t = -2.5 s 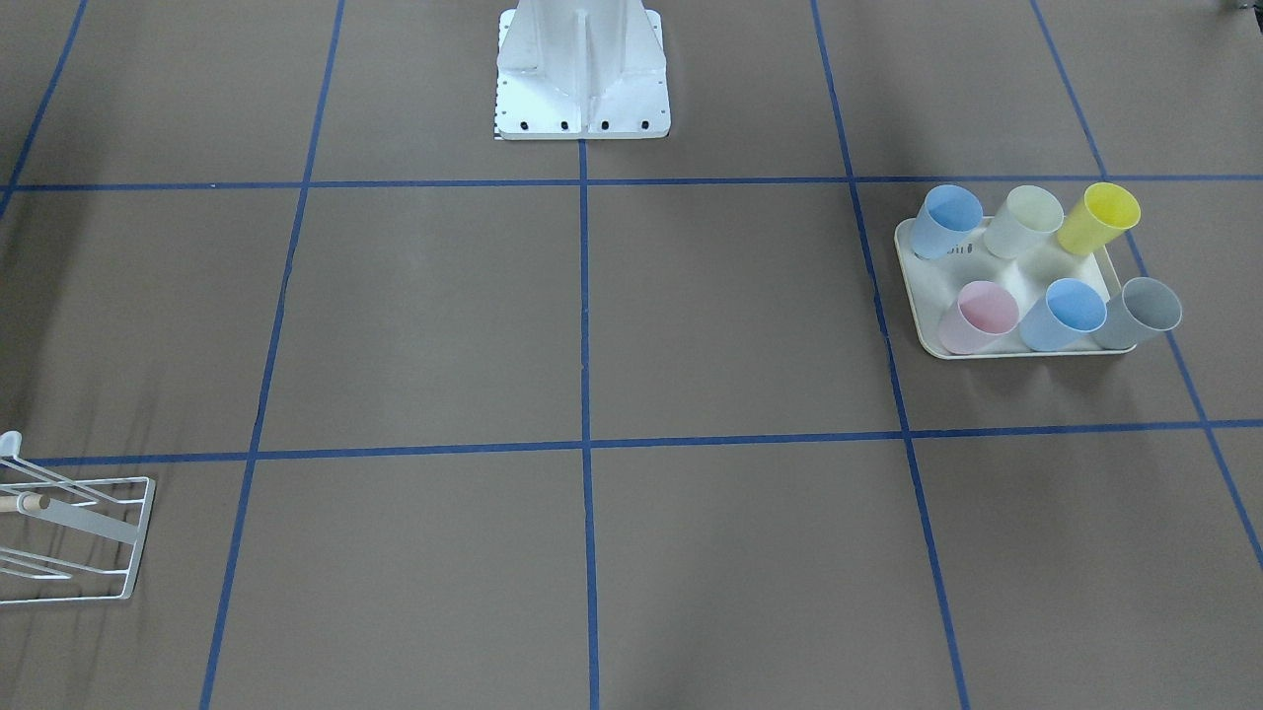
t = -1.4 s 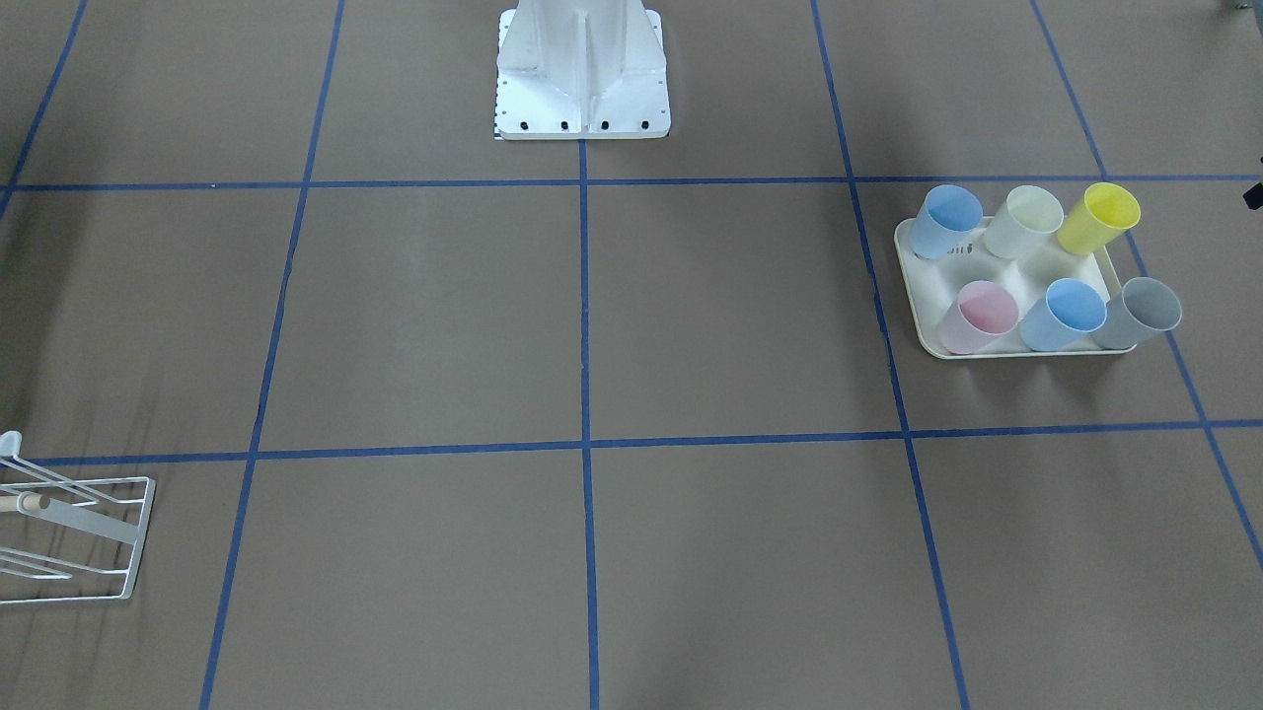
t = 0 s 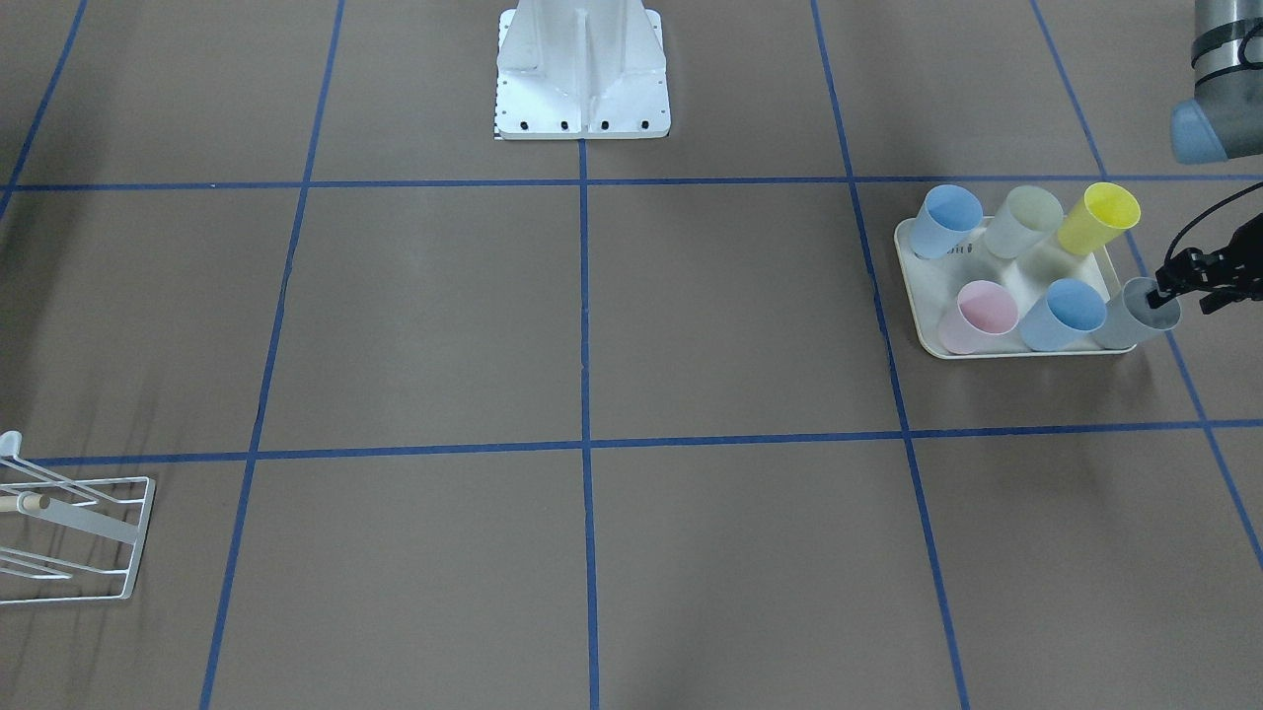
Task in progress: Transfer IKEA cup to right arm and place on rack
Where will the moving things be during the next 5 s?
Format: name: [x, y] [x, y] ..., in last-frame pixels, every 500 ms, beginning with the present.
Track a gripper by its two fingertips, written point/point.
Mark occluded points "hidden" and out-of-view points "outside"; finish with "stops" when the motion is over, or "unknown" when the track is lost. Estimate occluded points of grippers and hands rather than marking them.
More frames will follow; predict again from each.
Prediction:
grey plastic cup: [1139, 314] [1176, 309] [1214, 304] [1201, 297] [1004, 287] [807, 276] [679, 251] [642, 207] [605, 163] [593, 118] [584, 73]
robot's left gripper: [1207, 308]/[1150, 301] [1167, 305]/[1152, 303] [1226, 296]/[1224, 295] outside [1124, 250]/[1122, 250] [860, 282]/[858, 282] [670, 249]/[668, 249] [619, 213]/[618, 212] [619, 161]/[619, 160] [608, 112]/[608, 112] [592, 56]/[592, 55]
robot's right gripper: outside outside outside outside outside [65, 276]/outside [221, 259]/[153, 288] [405, 186]/[346, 224] [506, 102]/[470, 155] [541, 20]/[526, 91] outside/[540, 62]

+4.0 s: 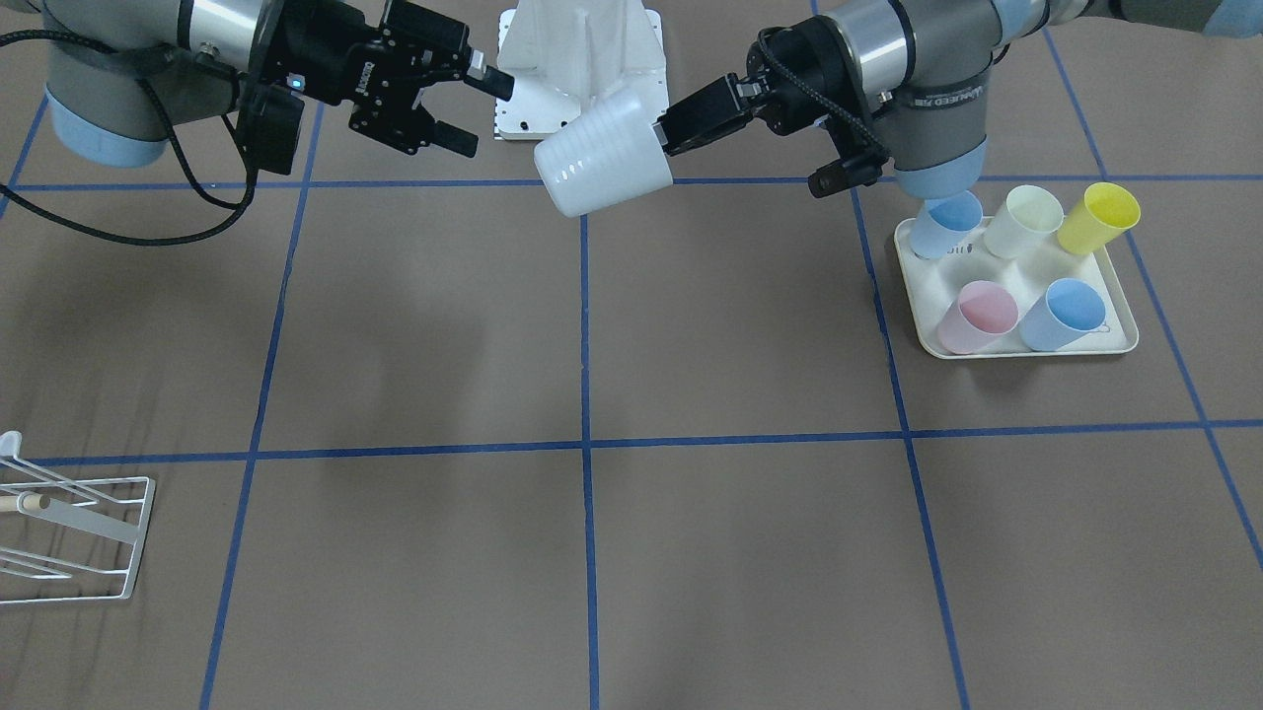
grey plastic cup: [602, 160] [593, 114] [583, 69] [575, 33] [571, 32] [556, 60] [541, 87] [435, 199] [295, 309] [185, 353] [74, 396]
robot's left gripper: [619, 157]/[619, 156] [606, 108]/[607, 107] [592, 53]/[592, 52] [593, 34]/[594, 33] [589, 33]/[592, 27] [597, 43]/[609, 15] [621, 78]/[639, 39] [714, 182]/[740, 135] [781, 275]/[782, 232] [800, 304]/[790, 267] [801, 310]/[790, 276]
robot's right gripper: [510, 93]/[477, 148] [542, 16]/[528, 88] outside/[541, 61] outside/[544, 57] outside/[555, 51] outside/[558, 44] [531, 10]/[536, 65] [421, 139]/[422, 183] [228, 308]/[211, 338] [19, 371]/outside outside

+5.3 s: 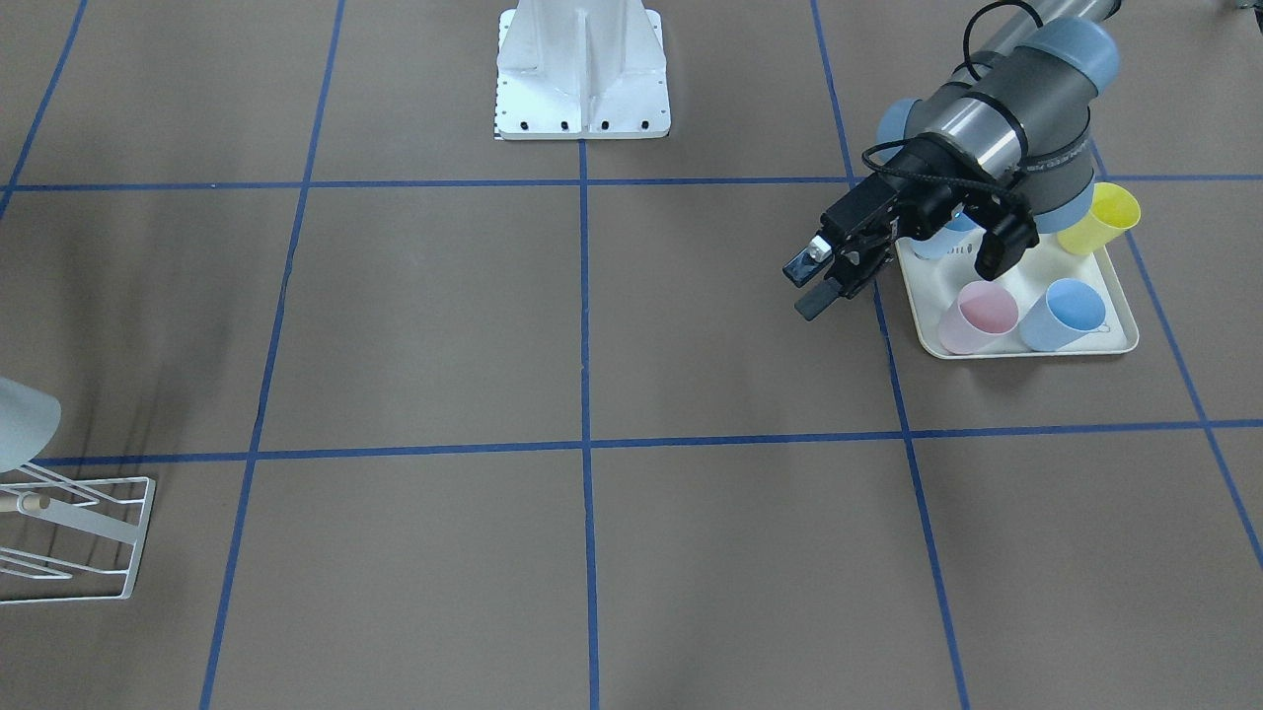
grey plastic cup: [10, 422] [7, 424] [4, 425] [9, 432] [24, 444] [39, 455] stops
robot's left gripper: [801, 312]/[790, 278] [801, 313]/[791, 279] [800, 312]/[790, 278] [801, 313]/[791, 279] [801, 314]/[791, 281] [826, 329]/[805, 297] [1007, 367]/[959, 340] [1174, 315]/[1114, 297] [1201, 218]/[1143, 208] [1176, 209]/[1120, 201] [1148, 215]/[1112, 210]
robot's right gripper: outside [12, 384]/outside [5, 381]/outside outside [2, 394]/outside [19, 398]/outside [26, 383]/outside [38, 368]/outside [47, 365]/outside stops

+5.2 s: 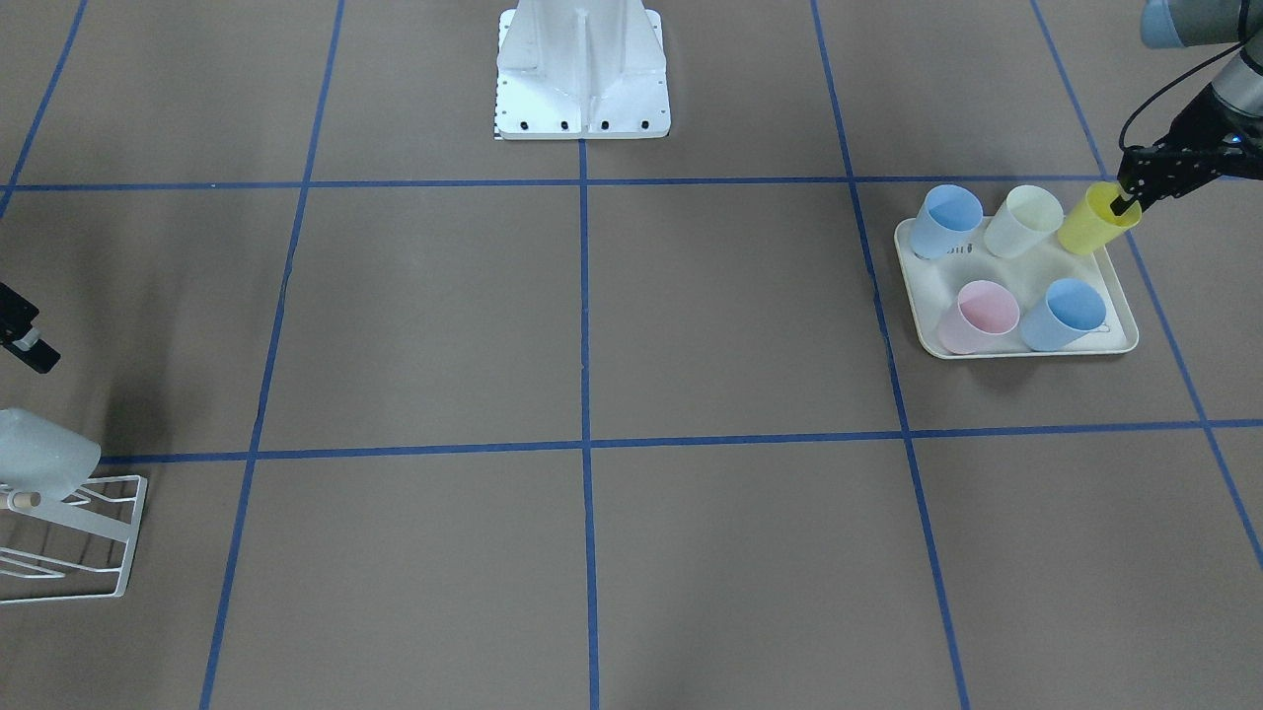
yellow plastic cup: [1099, 217] [1115, 206] [1133, 198] [1059, 232] [952, 262] [842, 283] [734, 271] [668, 214] [623, 157] [602, 112] [581, 83]
robot's left gripper: [1131, 215]/[1112, 212] [1114, 201]/[1113, 201] [1163, 202]/[1162, 201] [1133, 242]/[1132, 241] [1010, 274]/[1009, 274] [836, 284]/[835, 284] [703, 265]/[703, 265] [657, 219]/[657, 218] [624, 148]/[624, 147] [606, 97]/[606, 96] [598, 78]/[599, 77]
robot's right gripper: [56, 362]/outside [59, 362]/outside [73, 361]/[5, 375] [113, 349]/[49, 361] [202, 319]/[147, 330] [289, 290]/[242, 301] [352, 247]/[319, 266] [387, 178]/[369, 212] [428, 97]/[433, 146] [461, 61]/[468, 118] [465, 55]/[472, 113]

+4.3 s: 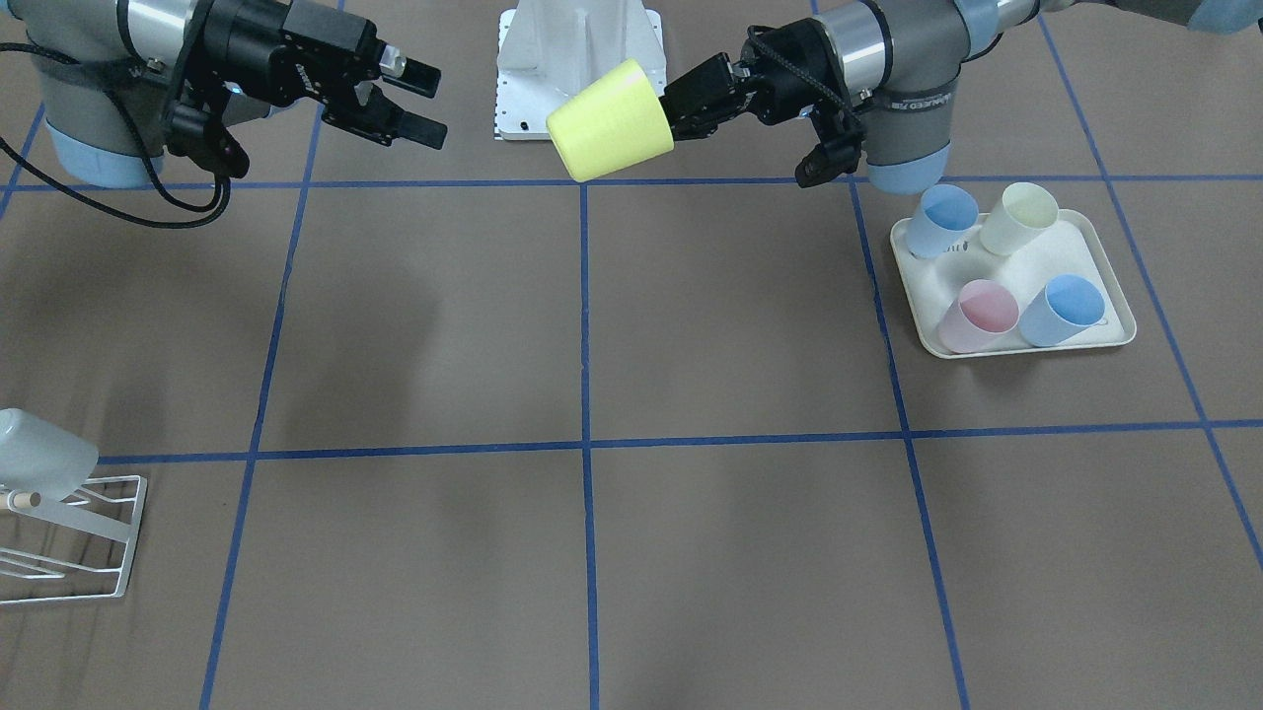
yellow plastic cup: [610, 122] [589, 93] [567, 64] [549, 40] [539, 36] [530, 31] [522, 28] [427, 108] [272, 243] [117, 378] hidden
robot's left gripper: [610, 110]/[610, 109] [602, 83]/[602, 82] [580, 62]/[580, 61] [558, 47]/[558, 46] [543, 36]/[543, 35] [539, 36]/[539, 35] [540, 50]/[546, 35] [569, 80]/[583, 43] [602, 146]/[607, 101] [618, 190]/[615, 150] [625, 213]/[619, 177]
robot's right gripper: [455, 67]/[462, 123] [463, 57]/[470, 115] [477, 44]/[484, 104] [491, 30]/[497, 92] [497, 27]/[504, 89] [503, 20]/[510, 80] [509, 22]/[515, 68] [454, 79]/[461, 128] [339, 261]/[330, 297] [138, 375]/[107, 399] outside

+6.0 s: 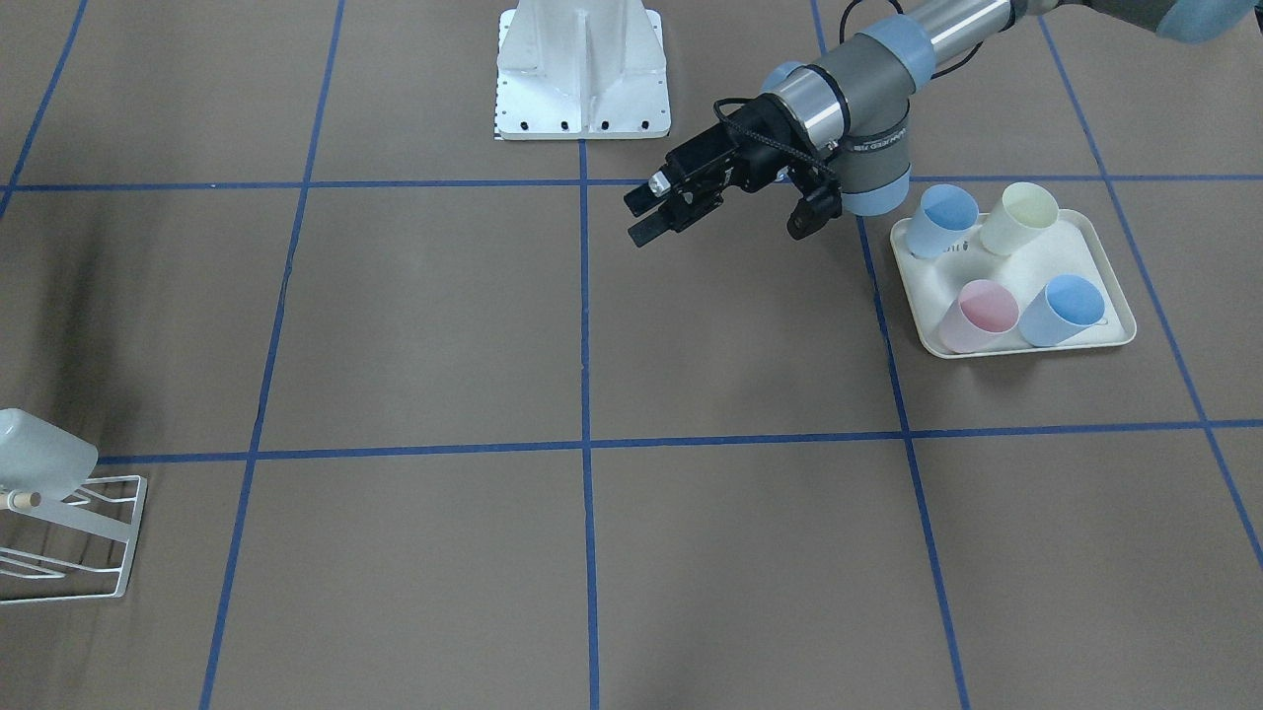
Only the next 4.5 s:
robot's left gripper: [633, 238]/[630, 207] [634, 241]/[630, 211] [635, 245]/[631, 216] [635, 245]/[631, 216] [636, 245]/[631, 215] [703, 277]/[687, 241] [931, 359]/[897, 330] [1202, 385]/[1133, 365] [1194, 342]/[1124, 328] [1177, 300]/[1114, 294]
robot's right gripper: outside outside outside outside outside outside outside [11, 330]/outside [18, 327]/outside [23, 326]/outside

